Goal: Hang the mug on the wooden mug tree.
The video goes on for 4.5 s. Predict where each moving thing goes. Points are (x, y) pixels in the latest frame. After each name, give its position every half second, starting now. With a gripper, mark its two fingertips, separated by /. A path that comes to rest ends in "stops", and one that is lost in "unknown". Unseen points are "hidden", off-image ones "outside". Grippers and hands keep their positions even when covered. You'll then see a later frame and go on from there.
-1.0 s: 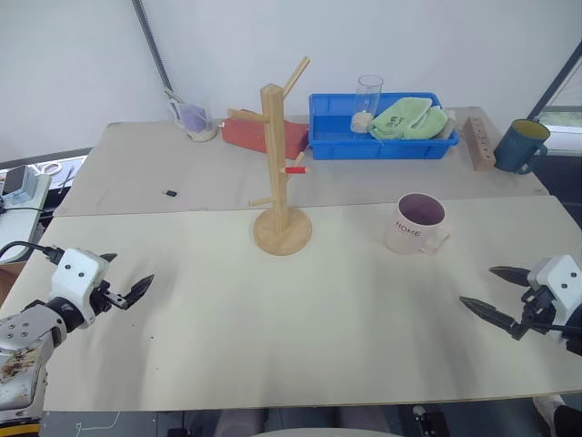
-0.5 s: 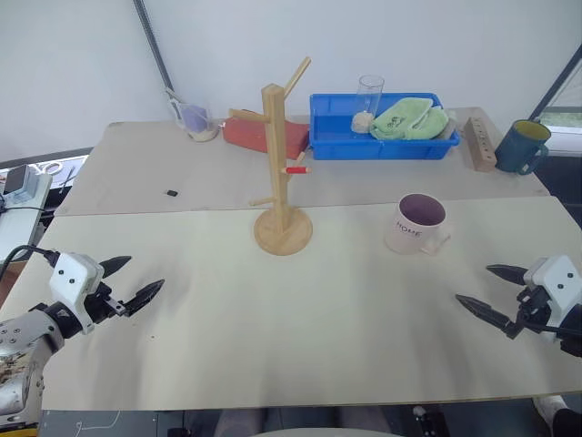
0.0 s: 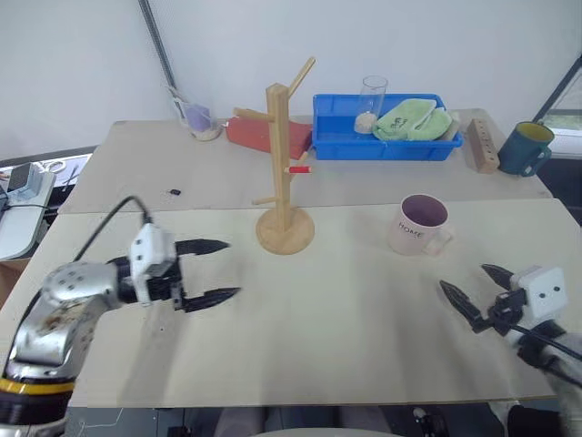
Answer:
pink HOME mug: (417, 224) (417, 224) (418, 224) (413, 227) (384, 239) (322, 208) (310, 192) (299, 197) (289, 201) (286, 203)
left gripper: (230, 245)/(242, 289) (284, 249)/(286, 300) (282, 248)/(286, 298) (274, 245)/(281, 293) (236, 237)/(252, 277) (211, 229)/(231, 265) (222, 202)/(245, 243) (216, 204)/(240, 242) (207, 206)/(232, 241) (200, 205)/(226, 239)
right gripper: (481, 265)/(440, 280) (467, 266)/(431, 262) (446, 243)/(424, 243) (431, 238)/(422, 239) (411, 224)/(406, 229) (326, 170)/(326, 178) (310, 153)/(309, 161) (317, 143)/(316, 164) (329, 129)/(329, 166) (343, 132)/(341, 175)

